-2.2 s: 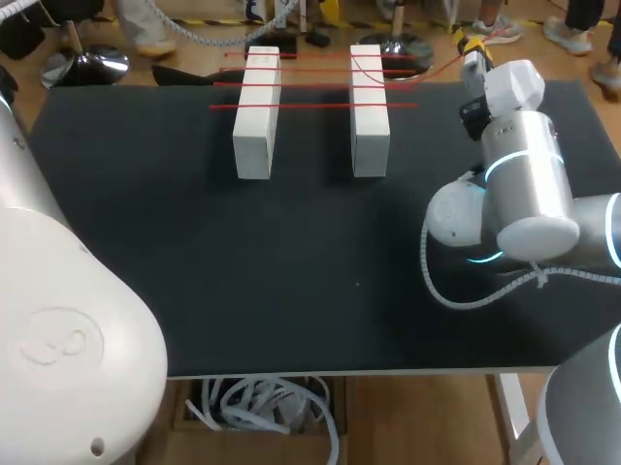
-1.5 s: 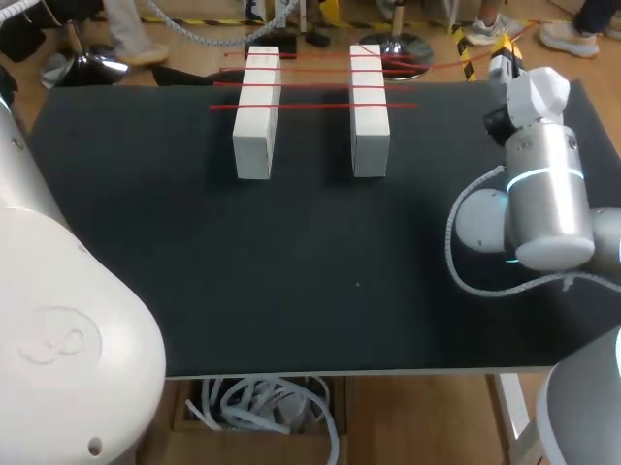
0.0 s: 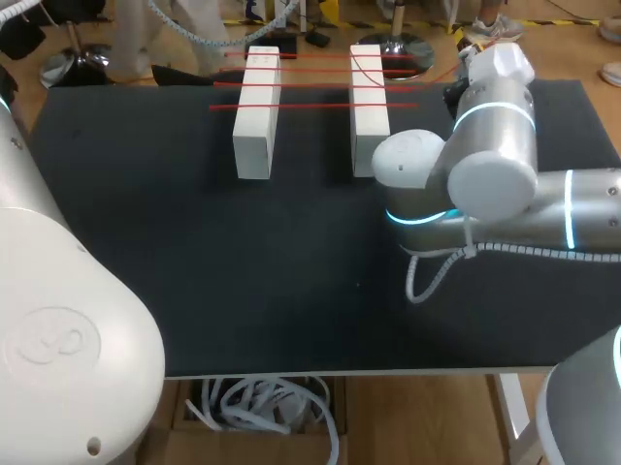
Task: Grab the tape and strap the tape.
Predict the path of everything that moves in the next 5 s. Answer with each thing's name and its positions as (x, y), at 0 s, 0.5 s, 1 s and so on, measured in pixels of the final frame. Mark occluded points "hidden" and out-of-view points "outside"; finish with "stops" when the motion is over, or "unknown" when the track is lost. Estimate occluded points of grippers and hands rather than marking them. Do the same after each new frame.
thin red tape strip: (419, 83) (419, 78) (419, 78) (428, 71) (428, 67) (436, 60) (442, 54) (437, 54) (429, 57) (422, 60) (413, 64)
robot's right gripper: (478, 53) (482, 35) (480, 30) (485, 30) (488, 31) (481, 19) (474, 6) (458, 5) (438, 6) (425, 7) (408, 5)

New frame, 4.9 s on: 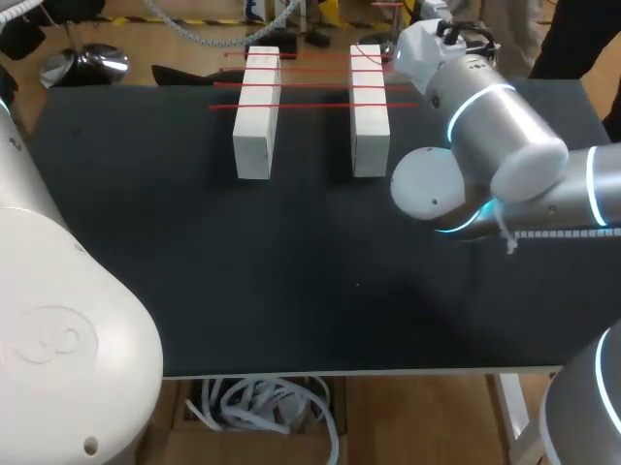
thin red tape strip: (414, 64) (408, 66) (404, 66) (402, 66) (400, 66) (399, 66) stops
robot's right gripper: (412, 5) (395, 9) (387, 9) (383, 12) (375, 14) (374, 15) (367, 17) (364, 17) (360, 18) (358, 17) (354, 17)

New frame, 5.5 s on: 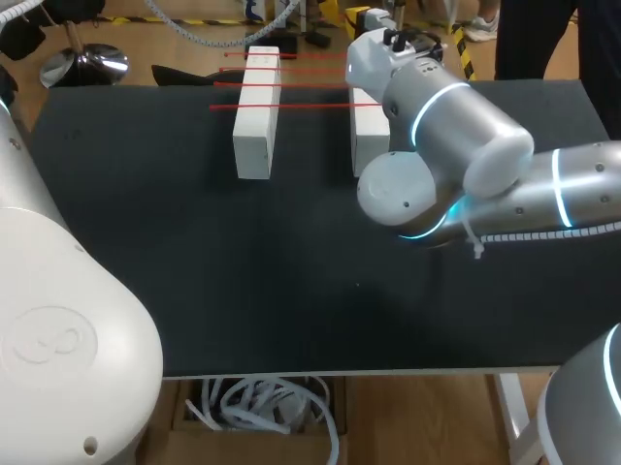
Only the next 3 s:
robot's right gripper: (353, 18) (351, 15) (353, 16) (363, 23) (406, 39) (472, 38) (475, 34)

